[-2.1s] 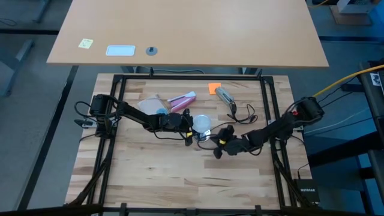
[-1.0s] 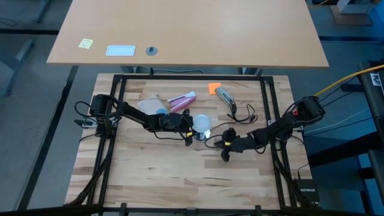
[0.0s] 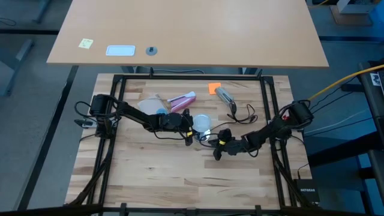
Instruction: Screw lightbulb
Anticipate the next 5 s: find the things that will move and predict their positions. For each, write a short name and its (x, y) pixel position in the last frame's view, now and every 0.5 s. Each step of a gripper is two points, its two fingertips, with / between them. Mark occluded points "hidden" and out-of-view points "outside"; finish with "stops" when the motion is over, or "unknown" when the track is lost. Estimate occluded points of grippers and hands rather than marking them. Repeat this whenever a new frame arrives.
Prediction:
robot's right gripper: (208, 142)/(208, 142) (205, 143)/(205, 143) (205, 143)/(205, 143) (208, 140)/(208, 140) (209, 133)/(209, 132) (209, 127)/(209, 127) (206, 136)/(206, 136) (204, 139)/(204, 139) (201, 140)/(202, 140) (207, 137)/(207, 137) (208, 130)/(208, 130)

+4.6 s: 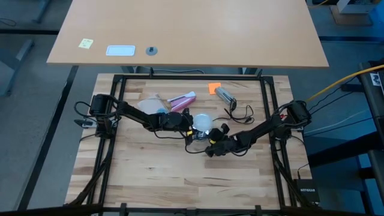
robot's right gripper: (208, 136)/(208, 136) (208, 129)/(208, 129) (203, 140)/(203, 140) (204, 144)/(204, 144) (219, 141)/(219, 141) (227, 131)/(227, 131) (213, 139)/(213, 139) (198, 146)/(198, 146) (202, 143)/(202, 143) (203, 141)/(203, 141) (210, 137)/(210, 137)

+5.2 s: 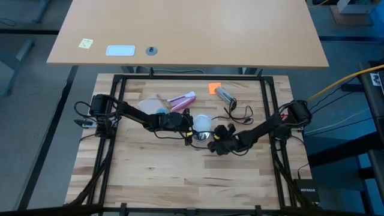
black power cord: (237, 115) (237, 115) (237, 115) (237, 115) (237, 115) (236, 115) (236, 115) (231, 115) (224, 115) stops
robot's right gripper: (212, 133)/(212, 133) (211, 133)/(211, 133) (204, 143)/(204, 143) (206, 140)/(206, 140) (209, 135)/(209, 135) (207, 140)/(207, 140) (203, 143)/(203, 143) (208, 133)/(208, 133) (208, 128)/(208, 128) (205, 140)/(205, 140) (204, 143)/(204, 143)

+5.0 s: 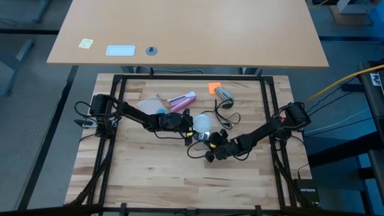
black power cord: (224, 115) (223, 114) (215, 114) (211, 114) (211, 114) (210, 114) (204, 115) (193, 119) (186, 122) (185, 123) (184, 124)
grey stapler: (224, 95) (224, 95) (222, 96) (220, 97) (220, 97) (220, 97) (219, 97) (216, 97) stops
robot's right gripper: (204, 143)/(204, 143) (207, 137)/(207, 137) (209, 129)/(209, 129) (208, 128)/(208, 128) (205, 141)/(205, 141) (205, 142)/(205, 142) (206, 133)/(207, 133) (205, 128)/(205, 128) (208, 133)/(208, 133) (208, 142)/(208, 142) (207, 138)/(207, 138)

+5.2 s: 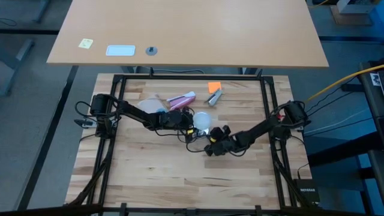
black power cord: (183, 124) (179, 153) (189, 170) (191, 173) (193, 173) (204, 163) (231, 120) (231, 104) stops
robot's right gripper: (207, 135)/(207, 135) (208, 126)/(208, 126) (210, 127)/(210, 127) (206, 139)/(206, 139) (203, 146)/(203, 146) (208, 137)/(208, 137) (211, 122)/(211, 122) (208, 126)/(208, 126) (205, 140)/(205, 140) (203, 143)/(203, 143) (204, 138)/(204, 138)

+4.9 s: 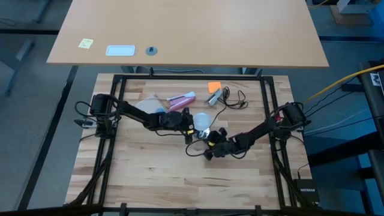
white light bulb: (202, 122) (202, 123) (202, 124) (202, 125) (202, 125) (202, 125) (202, 126) (203, 126) (202, 126) (202, 132) (204, 134)
round silver lamp base: (202, 132) (202, 133) (202, 133) (202, 134) (202, 134) (202, 134) (202, 135) (202, 135) (201, 135) (201, 142) (203, 144)
black power cord: (230, 103) (226, 105) (222, 107) (219, 109) (219, 109) (218, 109) (215, 109) (212, 110) (212, 110) (212, 112) (212, 113)
grey stapler: (214, 97) (213, 97) (211, 97) (211, 97) (211, 97) (210, 97) (209, 98) stops
robot's left gripper: (202, 125)/(202, 130) (201, 126)/(202, 131) (201, 128)/(202, 133) (201, 128)/(202, 134) (202, 128)/(202, 134) (202, 128)/(203, 133) (202, 127)/(202, 133) (202, 129)/(202, 134) (202, 129)/(203, 134) (203, 135)/(203, 141) (204, 136)/(204, 142)
robot's right gripper: (204, 140)/(204, 140) (206, 136)/(206, 136) (208, 129)/(208, 129) (207, 125)/(207, 125) (205, 142)/(205, 142) (207, 145)/(207, 145) (208, 136)/(208, 136) (209, 126)/(209, 126) (211, 129)/(211, 129) (212, 144)/(212, 144) (209, 149)/(209, 149)

